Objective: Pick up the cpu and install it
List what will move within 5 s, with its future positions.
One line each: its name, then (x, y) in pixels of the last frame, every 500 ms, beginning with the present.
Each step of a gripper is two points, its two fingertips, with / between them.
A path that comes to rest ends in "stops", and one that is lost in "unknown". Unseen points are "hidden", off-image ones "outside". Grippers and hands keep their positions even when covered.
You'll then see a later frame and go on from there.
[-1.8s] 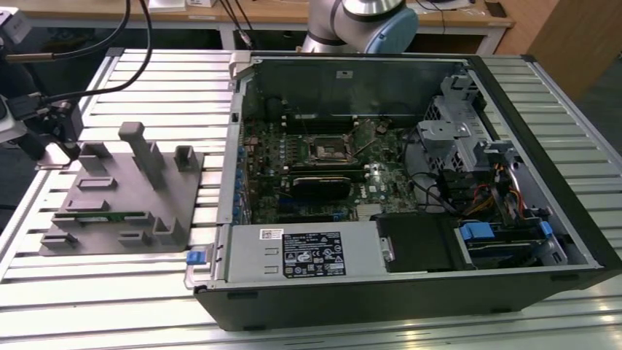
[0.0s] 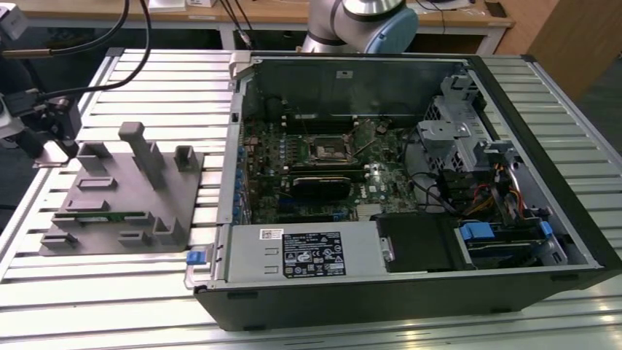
silver square CPU: (52, 157) (51, 157) (50, 156) (49, 155) (49, 154) (46, 151) (44, 148) (41, 145) (38, 142) (35, 138) (32, 135)
gripper: (77, 158)/(46, 158) (76, 157)/(46, 157) (76, 157)/(45, 157) (76, 156)/(45, 156) (75, 155)/(44, 155) (73, 153)/(42, 152) (71, 150)/(39, 150) (68, 147)/(36, 147) (66, 144)/(34, 144) (63, 141)/(31, 141) (61, 138)/(28, 137)

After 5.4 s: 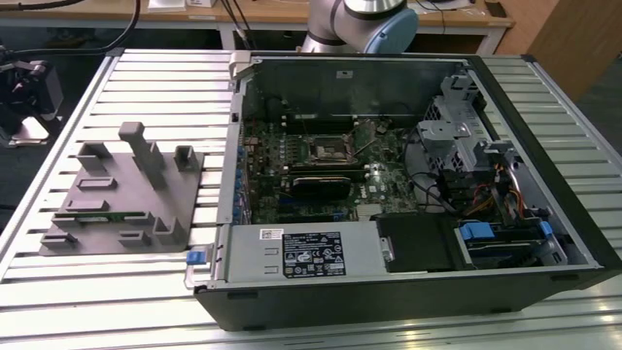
silver square CPU: (29, 133) (26, 131) (22, 126) (18, 119) (13, 112) (8, 105) (4, 98) (5, 94) (5, 89) (6, 85) (11, 84)
gripper: (59, 136)/(26, 136) (57, 133)/(24, 133) (55, 130)/(21, 130) (51, 126)/(17, 125) (46, 119)/(11, 118) (40, 111)/(4, 110) (33, 102)/outside (25, 92)/outside (28, 91)/outside (35, 91)/outside (42, 90)/(4, 89)

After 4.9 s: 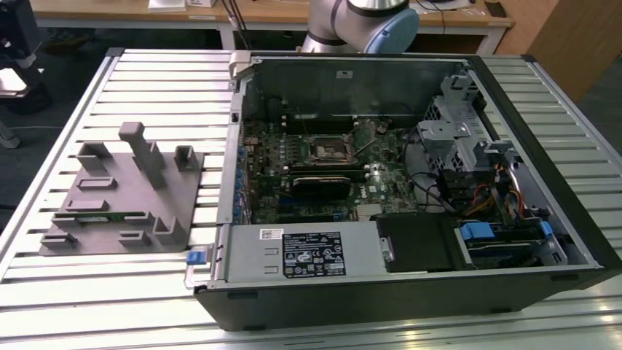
silver square CPU: (10, 84) (15, 84) (22, 84) (28, 84) (34, 84) (40, 84) (45, 84) (51, 84) (59, 84) (69, 84) (79, 84)
gripper: (40, 90)/(2, 89) (47, 90)/(9, 89) (54, 90)/(16, 89) (61, 90)/(23, 89) (65, 90)/(28, 89) (70, 90)/(32, 89) (74, 90)/(37, 89) (80, 90)/(42, 89) (89, 90)/(52, 89) (98, 90)/(61, 89) (106, 90)/(69, 89)

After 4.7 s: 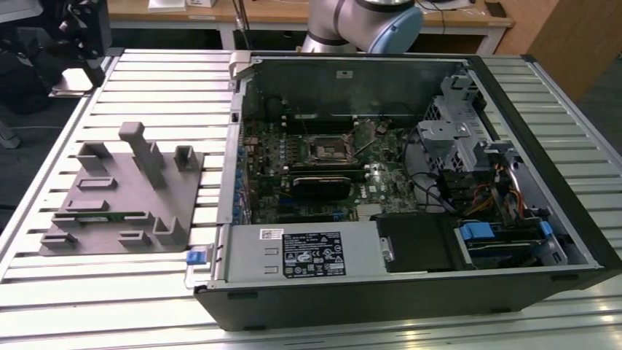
silver square CPU: (73, 84) (82, 84) (92, 84) (101, 84) (110, 83) (119, 83) (127, 83) (139, 83) (152, 83) (166, 83) (176, 83)
gripper: (101, 90)/(64, 89) (110, 90)/(73, 89) (121, 90)/(84, 89) (127, 90)/(91, 88) (134, 90)/(97, 88) (144, 90)/(107, 88) (154, 90)/(118, 89) (165, 90)/(129, 89) (178, 90)/(143, 89) (191, 90)/(156, 89) (201, 90)/(165, 89)

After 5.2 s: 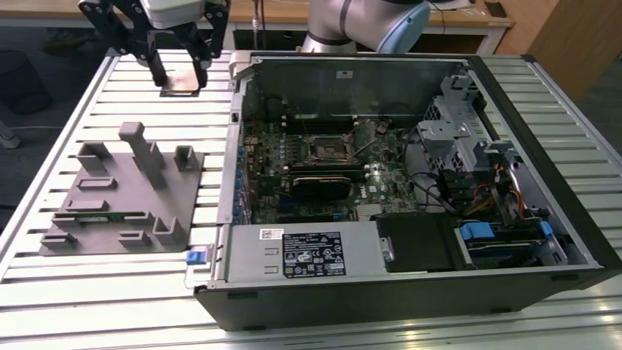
silver square CPU: (180, 83) (184, 83) (188, 83) (193, 83) (202, 82) (217, 82) (232, 80) (249, 77) (264, 75) (279, 74) (294, 74)
gripper: (203, 90)/(168, 89) (207, 90)/(172, 89) (210, 90)/(175, 89) (214, 90)/(179, 89) (222, 90)/(187, 89) (236, 89)/(201, 88) (249, 87)/(215, 87) (259, 84)/(225, 83) (283, 82)/(250, 81) (298, 82)/(265, 81) (311, 81)/(279, 81)

